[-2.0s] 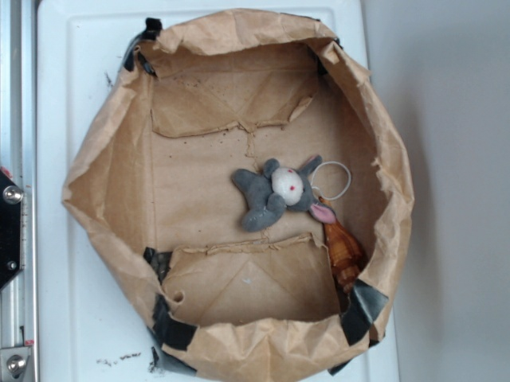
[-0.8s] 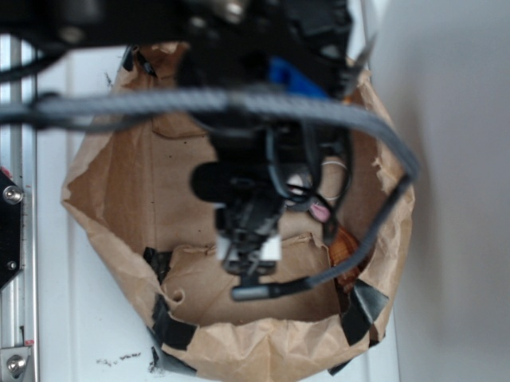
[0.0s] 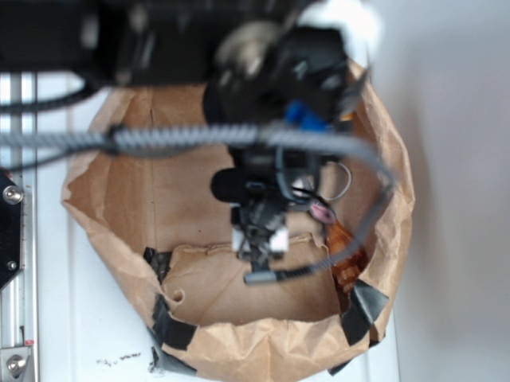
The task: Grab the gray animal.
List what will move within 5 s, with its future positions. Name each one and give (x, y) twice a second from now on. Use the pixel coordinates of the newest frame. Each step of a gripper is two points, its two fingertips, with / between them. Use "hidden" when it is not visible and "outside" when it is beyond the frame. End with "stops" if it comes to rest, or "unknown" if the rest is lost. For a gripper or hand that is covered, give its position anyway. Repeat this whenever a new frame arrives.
black robot gripper: (259, 224)/(265, 145) (232, 221)/(236, 154) (209, 225)/(213, 162) (165, 233)/(168, 169) (118, 245)/(121, 177) (145, 239)/(152, 168) (172, 232)/(183, 159) (215, 221)/(221, 151) (255, 214)/(259, 145) (269, 218)/(275, 148) (282, 227)/(288, 150)

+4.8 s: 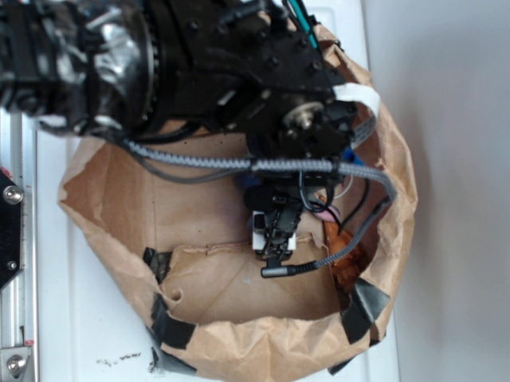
gray plush bunny: (278, 193) (279, 194) (280, 194) (280, 194) (281, 194) (279, 197) (275, 202) stops
black robot gripper: (273, 229)/(280, 151) (294, 223)/(299, 147) (308, 218)/(312, 146) (304, 215)/(309, 150) (303, 211)/(308, 158) (281, 207)/(287, 160) (244, 205)/(251, 159) (243, 208)/(250, 153) (265, 215)/(270, 144) (264, 218)/(269, 143) (262, 224)/(267, 150)

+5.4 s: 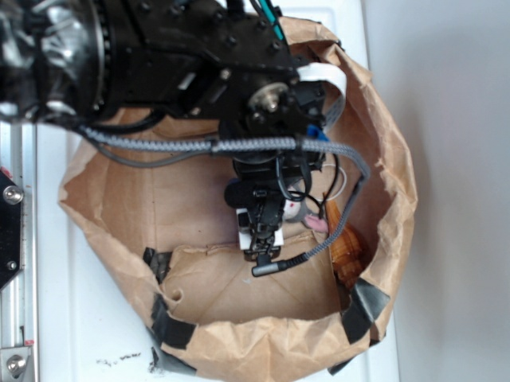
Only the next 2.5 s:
black robot gripper: (260, 229)/(265, 156) (270, 233)/(275, 163) (280, 236)/(285, 171) (283, 232)/(288, 177) (282, 224)/(286, 181) (278, 222)/(283, 184)

